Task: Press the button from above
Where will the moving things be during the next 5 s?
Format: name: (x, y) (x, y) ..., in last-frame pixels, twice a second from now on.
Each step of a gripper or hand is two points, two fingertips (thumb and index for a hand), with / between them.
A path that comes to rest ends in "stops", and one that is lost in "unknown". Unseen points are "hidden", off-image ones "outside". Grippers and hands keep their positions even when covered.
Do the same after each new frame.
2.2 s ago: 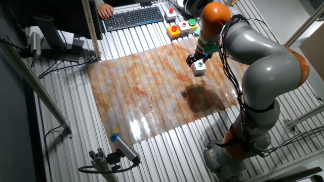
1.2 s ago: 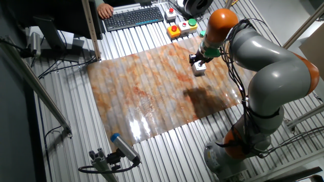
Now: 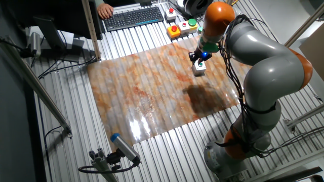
gripper: (193, 62)/(198, 62) (195, 62)/(196, 62) (195, 62)/(195, 62) (195, 62)/(195, 62) (195, 63)/(195, 63) (194, 62)/(196, 62) (194, 57)/(196, 57) (195, 55)/(196, 55) (194, 55)/(198, 55) (193, 54)/(201, 54) (193, 55)/(201, 54)

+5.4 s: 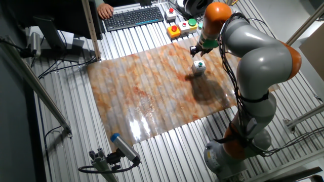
gripper: (193, 55)/(200, 55) (194, 57)/(201, 57) (195, 56)/(202, 55) (195, 56)/(202, 55) (194, 57)/(201, 57) (194, 59)/(201, 59) (194, 59)/(201, 59) (193, 59)/(199, 59) (192, 61)/(199, 60) stops

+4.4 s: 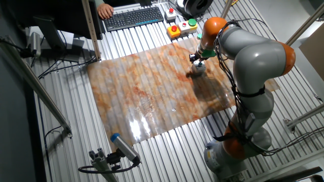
gripper: (192, 61)/(199, 61) (192, 62)/(199, 61) (193, 63)/(199, 62) (193, 63)/(200, 62) (192, 63)/(199, 62) (192, 64)/(199, 63) (192, 60)/(199, 60) (191, 56)/(198, 56) (190, 55)/(193, 55) stops

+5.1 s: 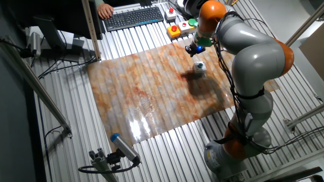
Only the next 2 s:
human hand: (113, 12)/(111, 16) (119, 9)/(117, 14) (127, 6)/(124, 10) (136, 4)/(133, 9) (151, 5)/(153, 12)
gripper: (191, 55)/(191, 55) (190, 56)/(190, 56) (187, 59)/(187, 59) stops

